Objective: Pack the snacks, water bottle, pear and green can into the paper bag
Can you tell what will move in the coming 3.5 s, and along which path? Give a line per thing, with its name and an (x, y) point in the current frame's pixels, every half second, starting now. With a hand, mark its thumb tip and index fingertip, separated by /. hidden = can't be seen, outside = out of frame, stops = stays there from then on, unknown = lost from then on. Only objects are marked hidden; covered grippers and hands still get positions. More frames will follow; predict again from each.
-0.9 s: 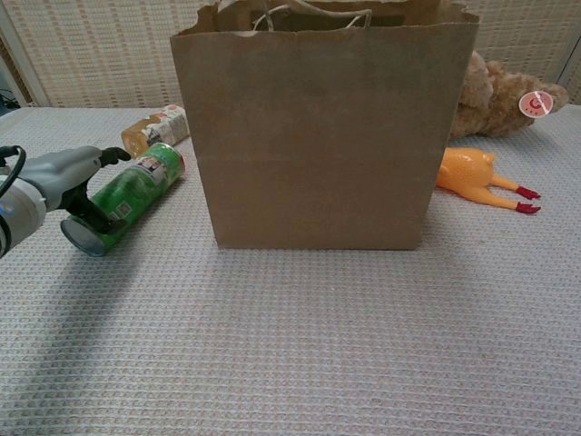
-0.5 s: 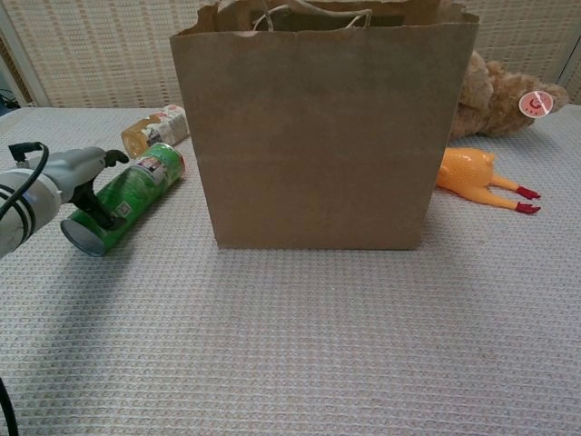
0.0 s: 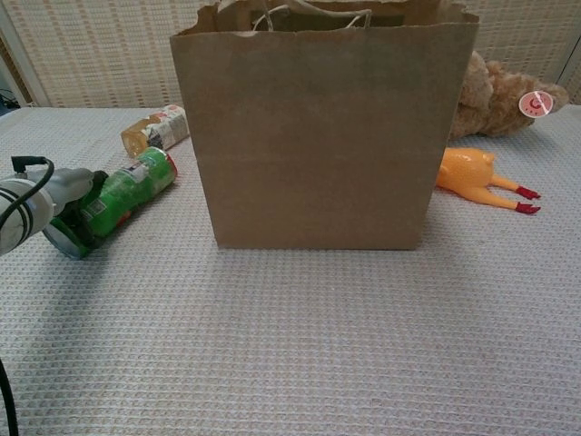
green chips can: (113, 203) (93, 206) (36, 82) hidden (280, 2) (334, 22) hidden hidden
left robot hand: (97, 244)/(105, 179) (73, 247)/(85, 184) outside outside outside (345, 57)/(321, 7) (352, 21)/(337, 1) outside

